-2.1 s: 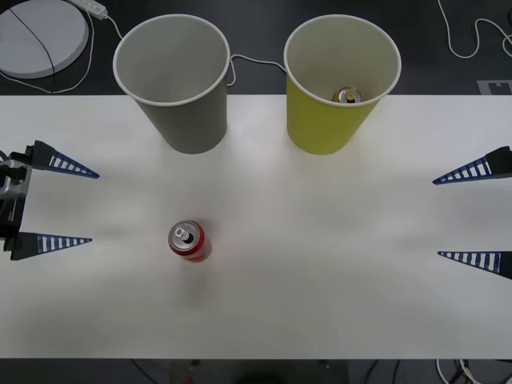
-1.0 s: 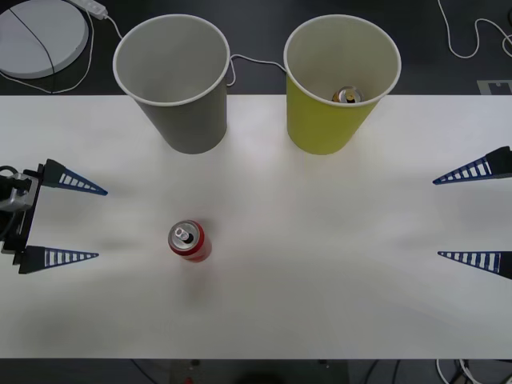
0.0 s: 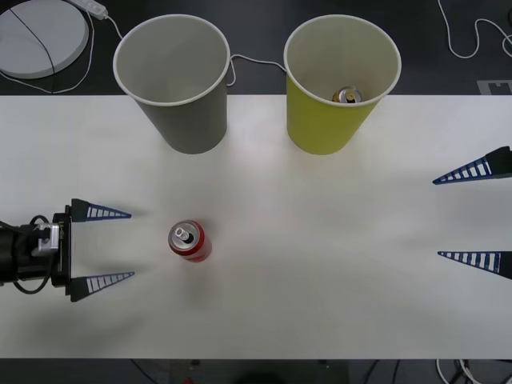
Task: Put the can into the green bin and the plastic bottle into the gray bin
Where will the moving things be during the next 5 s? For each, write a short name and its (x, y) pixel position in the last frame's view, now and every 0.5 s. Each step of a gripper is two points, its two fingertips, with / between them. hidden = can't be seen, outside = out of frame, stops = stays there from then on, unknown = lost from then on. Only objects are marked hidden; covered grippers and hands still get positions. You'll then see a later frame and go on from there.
red soda can: (190, 241) (190, 241) (190, 241) (190, 241) (190, 241) (179, 234) (167, 226) (148, 213) (123, 196) (120, 181) (119, 166)
robot's left gripper: (135, 274)/(133, 221) (156, 276)/(152, 224) (181, 270)/(172, 220) (202, 261)/(190, 213) (215, 258)/(202, 211) (211, 242)/(207, 228) (193, 232)/(191, 221) (163, 219)/(161, 208) (142, 200)/(139, 190) (135, 199)/(132, 187) (141, 175)/(138, 163)

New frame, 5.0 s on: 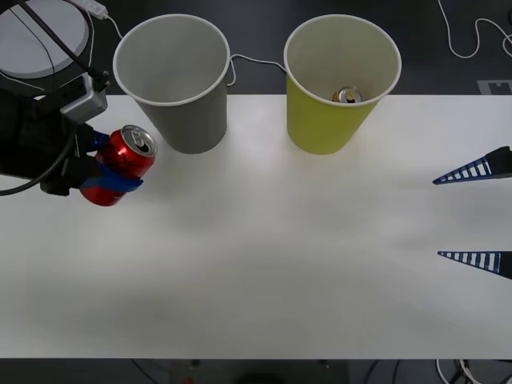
red soda can: (119, 166) (152, 124) (209, 72) (300, 34) (335, 14) (353, 11) (333, 85) (322, 105) stops
robot's left gripper: (141, 175)/(138, 163) (172, 137)/(168, 125) (229, 85)/(223, 73) (318, 44)/(309, 33) (356, 12)/(345, 4) (372, 7)/outside (394, 22)/outside (367, 17)/outside (293, 46)/(267, 4) (215, 85)/(198, 38) (154, 133)/(147, 80)

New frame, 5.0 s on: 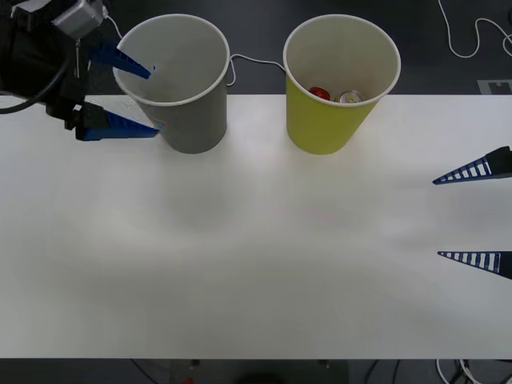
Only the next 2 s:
robot's left gripper: (154, 133)/(147, 80) (114, 184)/(117, 126) (92, 221)/(102, 161) (86, 239)/(98, 177) (85, 243)/(98, 182)

